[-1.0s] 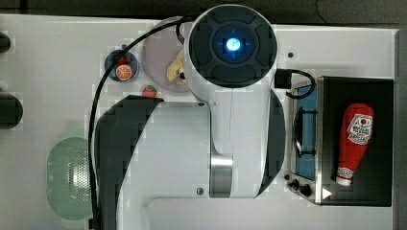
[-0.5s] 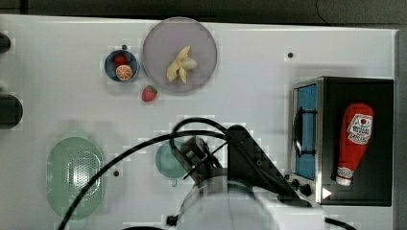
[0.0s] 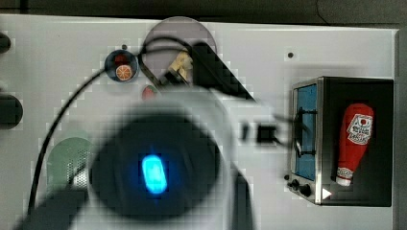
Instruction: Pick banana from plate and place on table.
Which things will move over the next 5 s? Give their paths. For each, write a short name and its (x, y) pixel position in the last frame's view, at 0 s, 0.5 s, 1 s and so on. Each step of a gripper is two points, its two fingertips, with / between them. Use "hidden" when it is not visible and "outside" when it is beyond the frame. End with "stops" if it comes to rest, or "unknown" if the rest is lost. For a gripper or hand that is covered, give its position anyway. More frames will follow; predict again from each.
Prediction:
gripper: (213, 125)/(181, 86) (188, 98)/(166, 73) (192, 82)/(172, 58) (194, 77)/(180, 54) (182, 83)/(169, 62) (177, 65)/(168, 52) (179, 62)/(173, 53) (185, 56)/(179, 45) (211, 52)/(203, 37) (235, 121)/(229, 107) (220, 157)/(214, 144)

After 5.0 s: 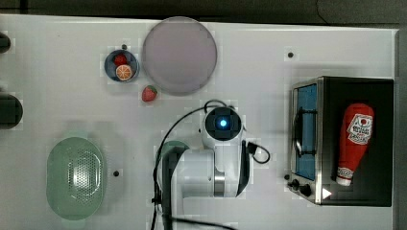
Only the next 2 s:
gripper: (221, 153)/(215, 141) (219, 161)/(208, 137) (223, 144)/(204, 119) (235, 155)/(204, 119) (246, 183)/(213, 142)

